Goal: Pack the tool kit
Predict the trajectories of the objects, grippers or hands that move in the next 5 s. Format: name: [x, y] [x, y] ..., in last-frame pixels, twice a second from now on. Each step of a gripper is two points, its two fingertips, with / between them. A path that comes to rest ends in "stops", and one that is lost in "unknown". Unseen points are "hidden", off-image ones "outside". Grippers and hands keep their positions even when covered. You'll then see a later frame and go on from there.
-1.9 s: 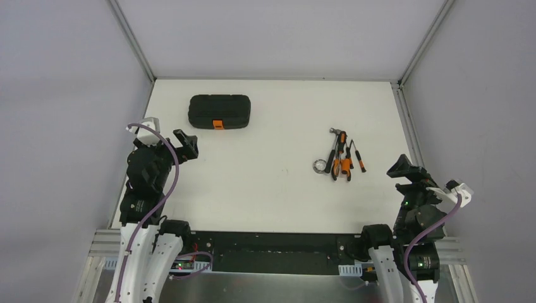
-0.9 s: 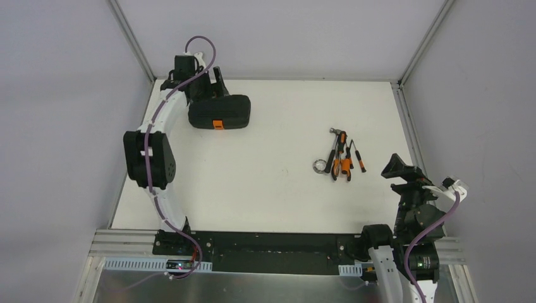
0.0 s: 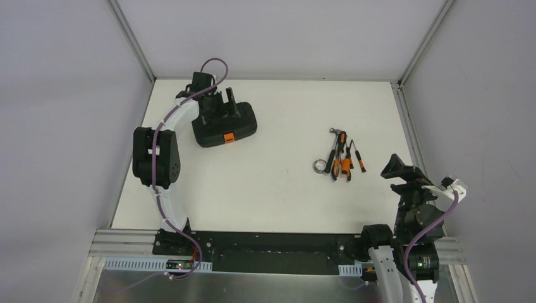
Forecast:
black tool case with orange latch: [224, 125] [240, 149] [248, 160] [248, 160] [250, 161] [252, 162] stops
robot's left gripper: [221, 122]/[241, 116] [238, 151]/[261, 147] [225, 135]/[249, 138] [221, 144]/[244, 143] [229, 152]/[250, 148] [233, 160]/[251, 155] [236, 161]/[245, 156] [233, 163]/[239, 158] [233, 163]/[236, 159] [229, 167]/[236, 158] [225, 164]/[243, 156]
robot's right gripper: [395, 154]/[417, 169] [394, 154]/[416, 169] [379, 149]/[402, 160] [328, 147]/[340, 158] [281, 156]/[296, 163] [270, 155]/[285, 163] [268, 156]/[282, 165] [269, 153]/[280, 163] [266, 150]/[273, 160] stops

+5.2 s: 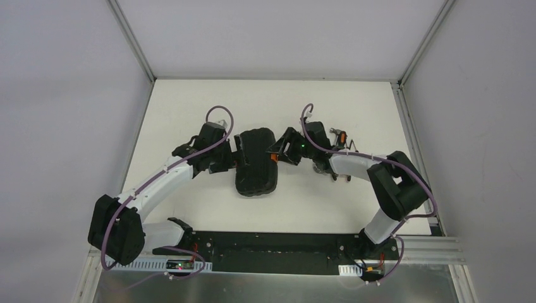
black tool case with orange latch: [256, 162] [261, 161] [264, 160] [267, 159] [266, 161] [263, 164] [262, 163] [261, 163] stops
robot's left gripper: [228, 168]/[249, 162] [235, 167]/[258, 169] [236, 167]/[259, 172] [219, 166]/[243, 166] [220, 171]/[243, 168] [224, 172]/[246, 168] [205, 158]/[225, 148] [218, 147]/[236, 134] [232, 144]/[249, 129] [238, 149]/[253, 134] [240, 148]/[248, 139]
robot's right gripper: [267, 151]/[276, 157] [268, 146]/[280, 149] [267, 141]/[282, 140] [261, 146]/[275, 141] [259, 149]/[274, 143] [253, 152]/[269, 146] [251, 153]/[266, 148] [248, 154]/[262, 149] [246, 155]/[260, 149] [245, 156]/[259, 150] [248, 155]/[266, 149]

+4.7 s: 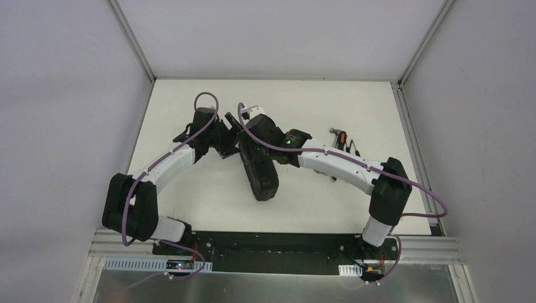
robot's right gripper: [245, 156]/[259, 150] [249, 153]/[269, 147] [247, 153]/[266, 148] [247, 154]/[266, 149] [252, 153]/[265, 150] [253, 151]/[265, 145] [254, 150]/[266, 144] [256, 150]/[268, 147] [261, 141]/[266, 139] [261, 148]/[280, 143] [250, 152]/[268, 149]

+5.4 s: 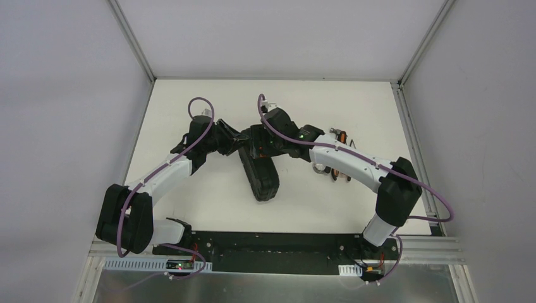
robot's right gripper: [251, 153]/[267, 150] [254, 152]/[265, 148] [246, 154]/[256, 148] [257, 148]/[278, 146] [249, 151]/[268, 150] [247, 152]/[266, 151] [244, 152]/[262, 151] [249, 146]/[268, 146] [248, 146]/[267, 147] [246, 150]/[265, 150] [244, 150]/[263, 150]

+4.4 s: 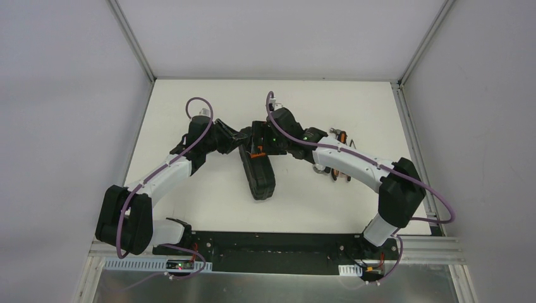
black tool case with orange latch: [257, 164] [256, 164] [255, 163] [255, 163] [255, 163] [255, 163] [254, 163] [254, 168] [255, 174] stops
robot's left gripper: [239, 143]/[242, 138] [239, 142]/[242, 138] [238, 142]/[241, 138] [238, 142]/[241, 138] [238, 142]/[241, 138] [238, 142]/[241, 138] [237, 143]/[240, 139] [235, 144]/[237, 140] [226, 171]/[231, 165] [222, 165]/[234, 157] [228, 167]/[236, 162]
robot's right gripper: [247, 149]/[265, 149] [245, 150]/[263, 150] [241, 148]/[260, 148] [245, 138]/[262, 140] [248, 140]/[265, 144] [247, 142]/[263, 147] [245, 141]/[259, 148] [241, 139]/[253, 147] [243, 140]/[256, 147] [264, 157]/[281, 163] [265, 165]/[281, 171]

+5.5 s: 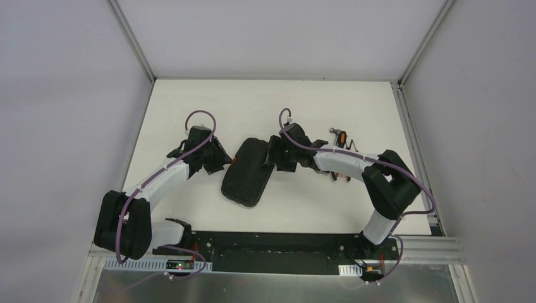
black tool case with orange latch: [248, 172] [247, 172] [248, 170] [250, 167] [253, 165] stops
robot's left gripper: [223, 166]/[232, 160] [219, 165]/[226, 160] [210, 175]/[221, 162] [226, 181]/[241, 166] [239, 171]/[254, 160] [216, 171]/[226, 158] [224, 166]/[229, 159] [227, 168]/[230, 163] [229, 166]/[233, 161] [231, 164]/[234, 161] [231, 160]/[231, 160]
robot's right gripper: [262, 164]/[277, 168] [263, 162]/[278, 165] [262, 161]/[278, 164] [263, 157]/[279, 160] [258, 152]/[274, 155] [273, 144]/[293, 144] [267, 158]/[287, 154] stops

